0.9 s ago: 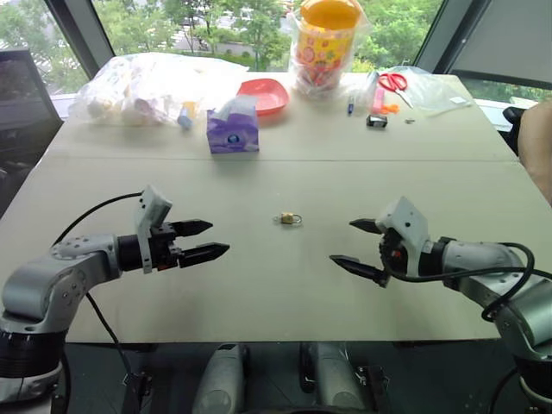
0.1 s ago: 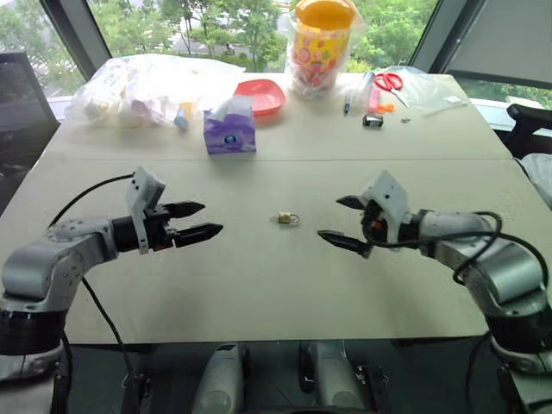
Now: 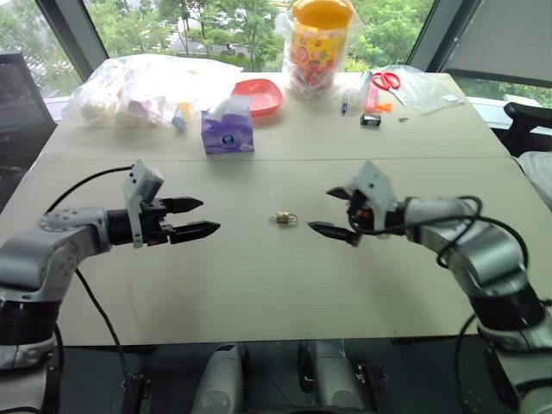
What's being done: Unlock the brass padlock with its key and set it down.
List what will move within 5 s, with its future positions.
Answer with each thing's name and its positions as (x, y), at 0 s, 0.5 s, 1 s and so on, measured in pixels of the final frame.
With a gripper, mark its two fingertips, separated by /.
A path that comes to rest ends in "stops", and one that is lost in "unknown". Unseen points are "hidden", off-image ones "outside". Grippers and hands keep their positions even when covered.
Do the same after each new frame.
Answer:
brass padlock: (286, 218) (286, 217) (286, 217) (288, 197) (289, 183) (289, 183) (291, 187) (292, 190) (289, 186) stops
small silver key: (273, 219) (273, 218) (273, 217) (274, 196) (274, 182) (275, 181) (277, 185) (279, 189) (274, 184) hidden hidden
left gripper: (204, 203)/(221, 225) (211, 206)/(228, 228) (219, 209)/(235, 232) (243, 191)/(254, 204) (265, 177)/(273, 185) (273, 178)/(278, 183) (278, 183)/(279, 186) (280, 187)/(280, 191) (272, 184)/(276, 195) (281, 178)/(285, 188) (284, 179)/(288, 186)
right gripper: (326, 192)/(307, 223) (307, 200)/(295, 223) (289, 208)/(283, 222) (282, 191)/(281, 203) (282, 176)/(282, 189) (283, 175)/(283, 189) (285, 179)/(284, 193) (286, 183)/(284, 196) (283, 178)/(282, 192) (282, 176)/(280, 191) (284, 171)/(280, 194)

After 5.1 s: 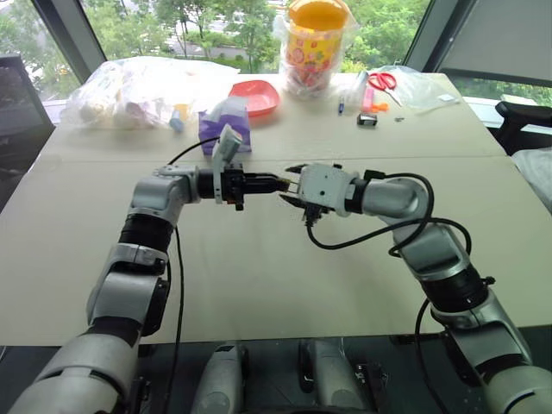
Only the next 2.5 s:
brass padlock: (287, 185) (285, 190) (287, 189) (287, 193) (303, 214) (292, 217)
left gripper: (285, 179)/(288, 185) (281, 183)/(285, 191) (283, 181)/(286, 189) (284, 183)/(287, 191) (304, 206)/(305, 210) (280, 201)/(285, 204)
right gripper: (285, 170)/(279, 195) (320, 144)/(295, 183) (317, 151)/(293, 190) (322, 161)/(301, 199) (334, 204)/(318, 246) (338, 206)/(321, 245)

